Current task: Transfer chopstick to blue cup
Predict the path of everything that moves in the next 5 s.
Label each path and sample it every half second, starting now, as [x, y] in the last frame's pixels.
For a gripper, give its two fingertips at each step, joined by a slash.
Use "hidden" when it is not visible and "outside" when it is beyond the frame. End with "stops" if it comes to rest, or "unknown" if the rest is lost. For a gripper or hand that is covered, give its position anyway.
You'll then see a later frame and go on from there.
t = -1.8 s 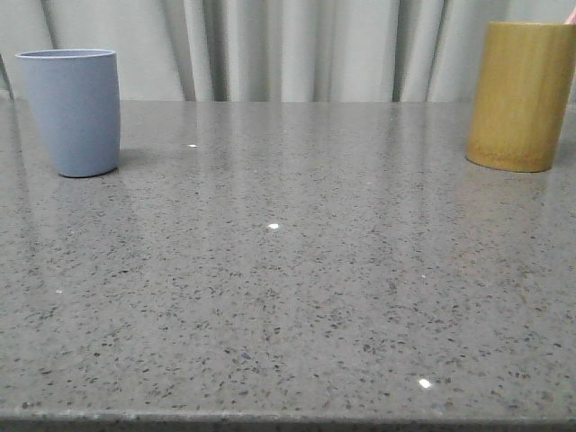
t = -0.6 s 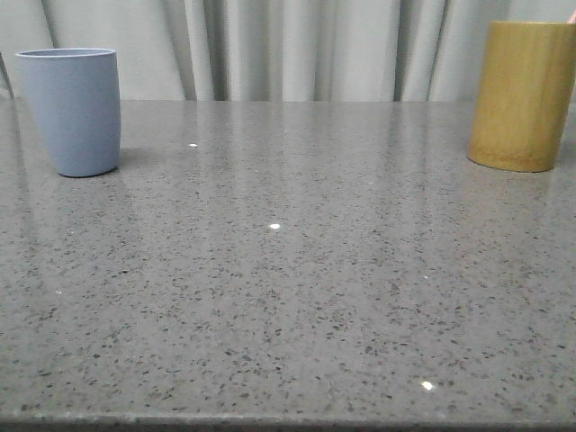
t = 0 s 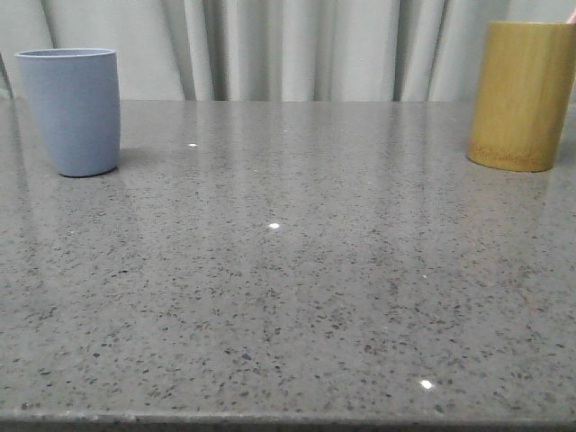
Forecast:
blue cup: [76, 112] [76, 112] [76, 112] [76, 112] [76, 112] [76, 112] [98, 97] [225, 22] [303, 76] [311, 117] [309, 118]
black gripper: outside outside outside outside [0, 61]/[78, 55] [11, 82]/[69, 76] [41, 82]/[66, 78] outside [255, 50]/[268, 49] [266, 90]/[280, 89] [265, 91]/[278, 90]

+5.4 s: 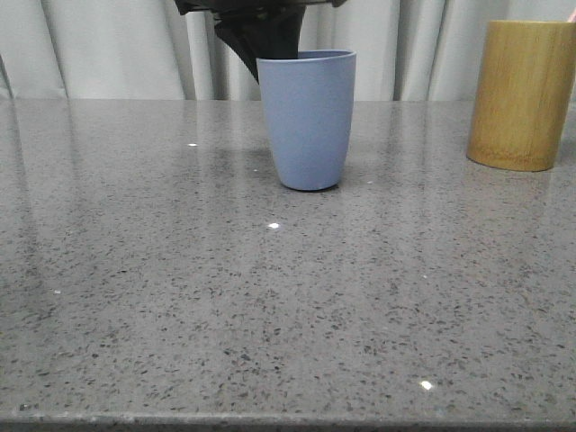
black gripper: [264, 92]/[277, 91] [261, 92]/[275, 91] [253, 65]/[308, 63] [259, 20]/[324, 18] outside outside outside outside outside outside outside

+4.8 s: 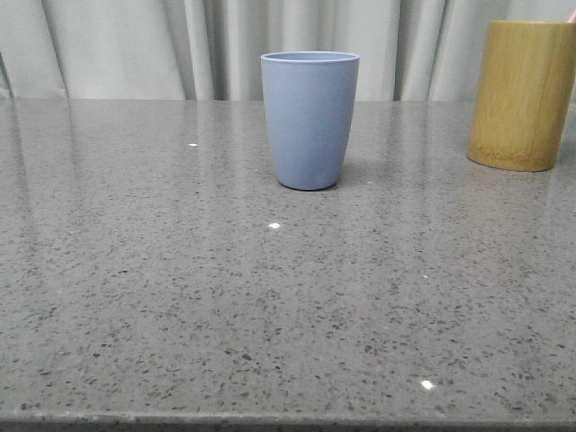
pink chopstick: [560, 40] [560, 40] [560, 40] [563, 39] [569, 35] [570, 31] hidden hidden [315, 23] [317, 32] [313, 43]
bamboo holder: [522, 95] [522, 95] [522, 95] [527, 96] [537, 96] stops

